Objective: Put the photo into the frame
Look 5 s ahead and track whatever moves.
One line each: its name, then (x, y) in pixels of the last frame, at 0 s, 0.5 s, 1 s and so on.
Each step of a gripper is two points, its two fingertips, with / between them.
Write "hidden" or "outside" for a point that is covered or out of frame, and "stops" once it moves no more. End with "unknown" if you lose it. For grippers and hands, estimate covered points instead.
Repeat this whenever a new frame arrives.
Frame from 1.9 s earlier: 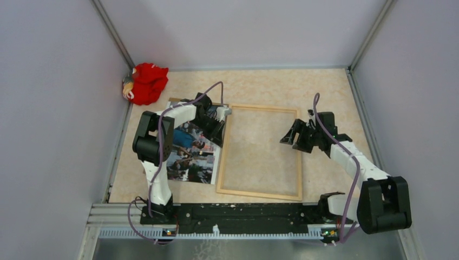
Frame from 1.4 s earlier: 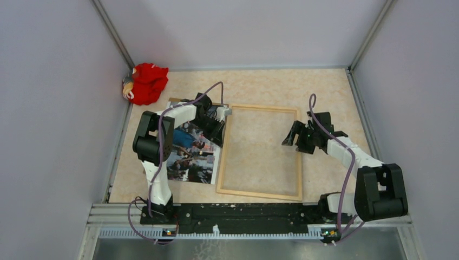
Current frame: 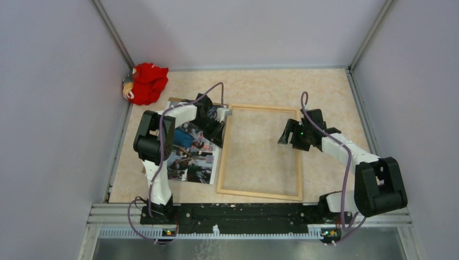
robot's right gripper: (279, 142)/(292, 146) (282, 140)/(296, 143) (284, 143)/(298, 146) (280, 140)/(292, 143) (275, 131)/(276, 131) (272, 127)/(272, 127) (271, 126)/(271, 126) (270, 121)/(270, 121) (272, 128)/(272, 128) (279, 131)/(279, 131) (279, 140)/(279, 140)

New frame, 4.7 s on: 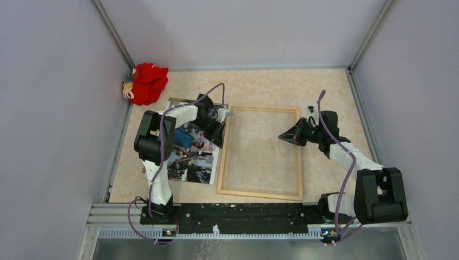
robot's right gripper: (279, 137)/(279, 137) (278, 141)/(279, 142) (277, 145)/(277, 146) (280, 145)/(281, 145) (283, 144)/(283, 145) (283, 144)/(283, 145) (281, 138)/(292, 147) (284, 142)/(298, 151) (281, 135)/(290, 142) (278, 136)/(279, 136) (277, 129)/(277, 129)

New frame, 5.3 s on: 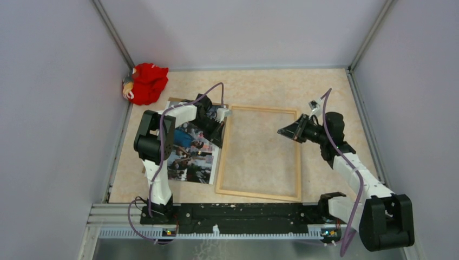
robot's right gripper: (278, 131)/(278, 131) (278, 132)/(278, 132) (279, 127)/(279, 127) (281, 127)/(281, 127) (279, 125)/(279, 125) (274, 126)/(274, 126) (276, 123)/(276, 123) (273, 120)/(273, 120) (274, 124)/(274, 124) (273, 124)/(273, 124) (268, 121)/(268, 121)

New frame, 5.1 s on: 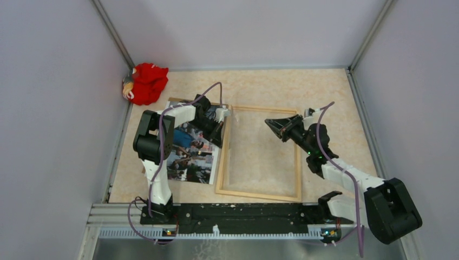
robot's right gripper: (266, 120)/(266, 120) (258, 118)/(258, 118) (263, 121)/(263, 121) (268, 122)/(268, 122) (267, 119)/(267, 119) (272, 116)/(272, 116) (278, 125)/(278, 125) (282, 134)/(282, 134) (282, 136)/(282, 136) (283, 137)/(283, 137) (285, 141)/(285, 141)

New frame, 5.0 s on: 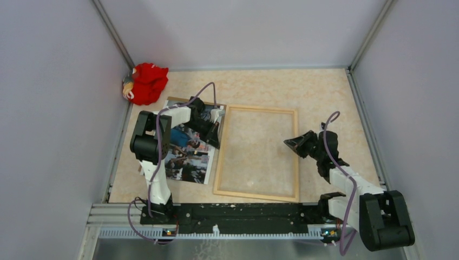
robot's right gripper: (285, 141)/(285, 141) (283, 143)/(283, 143) (283, 143)/(285, 145) (282, 147)/(292, 151) (283, 154)/(289, 156) (280, 156)/(294, 158) (282, 156)/(296, 158) (280, 155)/(293, 157) (275, 145)/(275, 145) (274, 146)/(274, 146) (281, 147)/(281, 147)

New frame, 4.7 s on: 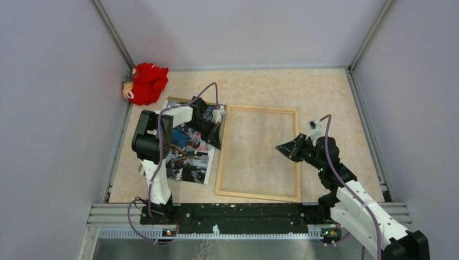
robot's right gripper: (277, 146)/(277, 146) (282, 150)/(282, 150) (284, 151)/(284, 151) (286, 153)/(286, 153) (288, 155)/(288, 155) (288, 156)/(288, 156) (286, 155)/(286, 155) (281, 151)/(281, 151) (281, 156)/(288, 160) (283, 158)/(297, 163) (285, 157)/(300, 163)

